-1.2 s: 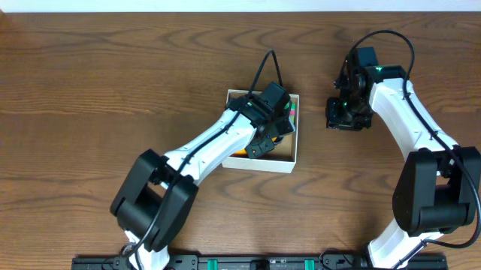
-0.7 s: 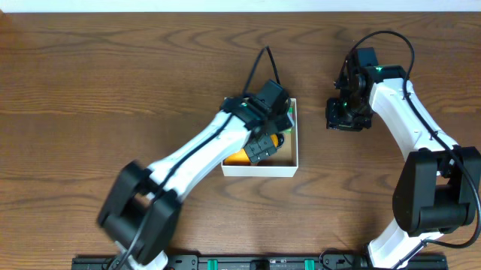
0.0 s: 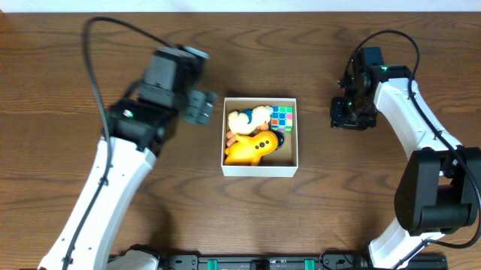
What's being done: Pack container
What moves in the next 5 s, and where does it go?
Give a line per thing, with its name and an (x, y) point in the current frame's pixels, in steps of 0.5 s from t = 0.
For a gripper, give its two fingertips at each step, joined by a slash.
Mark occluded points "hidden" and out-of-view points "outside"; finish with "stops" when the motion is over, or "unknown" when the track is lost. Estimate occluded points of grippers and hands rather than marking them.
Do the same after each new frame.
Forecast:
robot's left gripper: (159, 84)/(201, 96) (103, 87)/(143, 79) (94, 98)/(136, 88) (108, 154)/(153, 151) (102, 164)/(147, 162) (102, 164)/(147, 162) (102, 165)/(147, 162) (102, 165)/(147, 162) (102, 165)/(147, 162) (102, 165)/(147, 162) (95, 179)/(142, 174)
robot's right gripper: (332, 125)/(343, 126) (335, 76)/(371, 77) (357, 76)/(400, 76) (367, 141)/(409, 150) (365, 154)/(406, 164) (364, 157)/(406, 166) (363, 174)/(405, 179) (355, 148)/(397, 149) (349, 150)/(391, 149) stops

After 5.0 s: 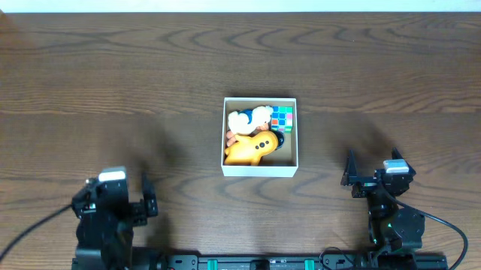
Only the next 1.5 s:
robot's left gripper: (95, 181)/(142, 175) (109, 150)/(153, 144) (133, 151)/(174, 153) (134, 152)/(174, 153)

